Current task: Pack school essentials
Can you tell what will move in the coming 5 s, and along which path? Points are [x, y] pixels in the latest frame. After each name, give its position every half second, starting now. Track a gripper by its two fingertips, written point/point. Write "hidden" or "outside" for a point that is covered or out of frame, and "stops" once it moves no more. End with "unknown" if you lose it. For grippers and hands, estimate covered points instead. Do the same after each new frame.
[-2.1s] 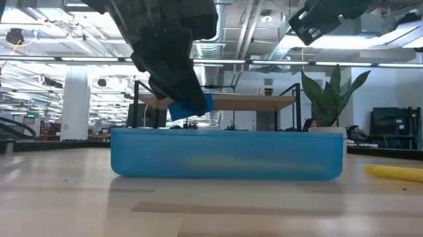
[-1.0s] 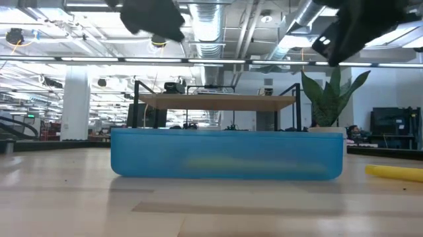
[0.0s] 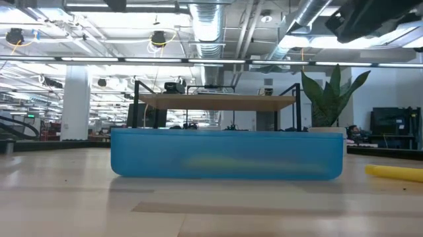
yellow highlighter: [399, 173] [399, 173] [399, 173] [399, 173] [399, 174] [400, 174] [402, 174] [405, 173] [401, 170] [397, 167] [388, 154]
robot's right gripper: [356, 34]/[342, 43] [376, 57]/[361, 67] [391, 93]/[372, 102] [390, 136]/[370, 142] [391, 166]/[372, 170] [393, 184]/[374, 185] [387, 149]/[370, 157] [407, 199]/[387, 194] [389, 181]/[382, 180] [372, 176]/[367, 175] [357, 161]/[352, 160]

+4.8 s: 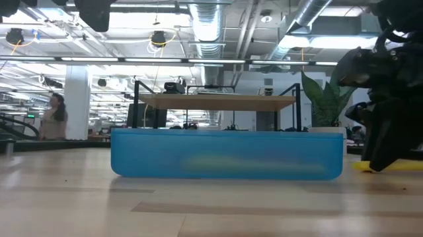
yellow highlighter: [394, 165] [379, 138] [306, 104] [251, 115] [240, 160] stops
robot's right gripper: [367, 172]/[362, 171] [339, 143]/[335, 142] [261, 67]/[259, 71] [205, 96]/[205, 101] [207, 71]/[203, 85] [260, 13]/[249, 32] outside/[262, 15] outside/[268, 12] outside/[268, 12] outside/[267, 12] outside/[268, 8]

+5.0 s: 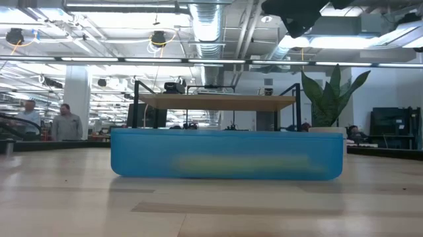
green and white packet: hidden hidden hidden [34, 53] [155, 75] [171, 131] [166, 149] [164, 151] stops
robot's left gripper: outside outside outside outside [159, 50]/[159, 50] [190, 96]/[189, 96] [160, 76]/[150, 75] [44, 75]/[29, 68] outside outside outside
robot's right gripper: outside/[268, 8] outside/[268, 9] outside/[268, 9] outside/[267, 10] outside/[267, 11] outside/[265, 14] outside/[263, 16] outside/[259, 14] outside/[253, 10] stops

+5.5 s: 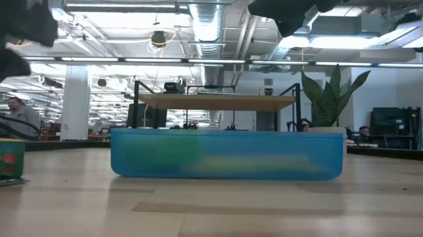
yellow and green crayon box: [9, 161] [9, 161] [9, 161] [9, 161] [11, 162] [12, 162] [13, 162] [11, 162] [21, 160] [66, 148] [120, 133]
robot's left gripper: outside [31, 93]/outside [42, 93]/outside [44, 96]/outside [20, 123]/outside [19, 125]/outside [18, 114]/outside [6, 160]/outside [32, 164]/outside [32, 154]/outside [148, 89]/[114, 86]
robot's right gripper: outside/[253, 10] outside/[253, 10] outside/[253, 11] outside/[253, 11] outside/[253, 11] outside/[254, 14] outside/[256, 14] outside/[256, 15] outside/[256, 15] outside/[257, 15] outside/[272, 3]

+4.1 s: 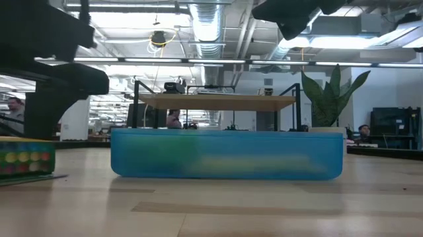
translucent blue pencil box: [227, 154] [229, 154] [232, 154] [234, 154] [234, 154] [234, 154] [234, 154] [234, 154] [235, 154] [238, 154] [241, 154]
yellow highlighter: [241, 163] [244, 163] [247, 163] [250, 163] [251, 165] [251, 166] [251, 166] [251, 166] [252, 166] [256, 166] [259, 166]
green and white packet: [164, 151] [167, 152] [170, 152] [172, 152] [172, 152] [172, 152] [172, 152] [172, 152] [174, 152] [177, 152] [180, 152]
yellow and green crayon box: [24, 160] [77, 145] [130, 130] [184, 115] [205, 132] [209, 138] [209, 138] [209, 138] [210, 138] [213, 138] [215, 138]
robot's left gripper: [30, 166]/outside [49, 140]/outside [164, 88]/[136, 85] [206, 126]/[195, 124] [218, 118]/[205, 114] [213, 60]/[202, 46] [181, 52]/[176, 39] [147, 104]/[147, 104] [147, 146]/[147, 146] [156, 155]/[156, 155] [167, 145]/[167, 145]
robot's right gripper: outside/[257, 15] outside/[257, 15] outside outside outside outside/[297, 2] [300, 50]/[294, 59] [293, 115]/[295, 118] [290, 151]/[290, 151] [274, 157]/[274, 157] [273, 151]/[273, 151]

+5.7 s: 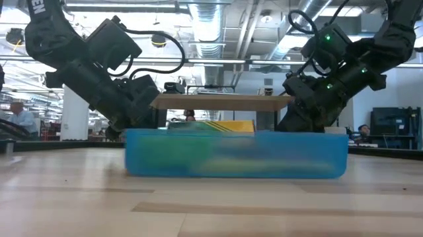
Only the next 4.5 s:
translucent blue pencil box: [236, 154] [225, 154] [218, 153] [218, 153] [218, 153] [217, 153] [214, 156] [211, 158] [215, 163] [217, 164]
yellow highlighter: [255, 166] [244, 166] [237, 166] [237, 166] [237, 166] [236, 166] [234, 171] [233, 176] [228, 192] [211, 209]
green and white packet: [176, 152] [167, 152] [161, 152] [161, 152] [161, 152] [160, 152] [143, 152] [127, 153] [91, 158] [55, 163]
yellow and green crayon box: [211, 138] [204, 138] [199, 138] [199, 138] [199, 138] [198, 138] [191, 138] [184, 138] [164, 136] [129, 132]
robot's left gripper: [167, 143]/[167, 143] [168, 139]/[168, 139] [174, 124]/[174, 124] [149, 149]/[149, 149] [152, 156]/[152, 156] [152, 157]/[152, 157] [160, 152]/[160, 152] [175, 137]/[175, 137] [186, 106]/[186, 106] [182, 55]/[182, 55]
robot's right gripper: [268, 134]/[268, 134] [266, 124]/[267, 125] [265, 122]/[265, 122] [275, 137]/[275, 137] [277, 140]/[277, 140] [262, 161]/[262, 161] [258, 145]/[258, 145] [255, 134]/[255, 134] [245, 115]/[245, 115] [231, 69]/[231, 70]

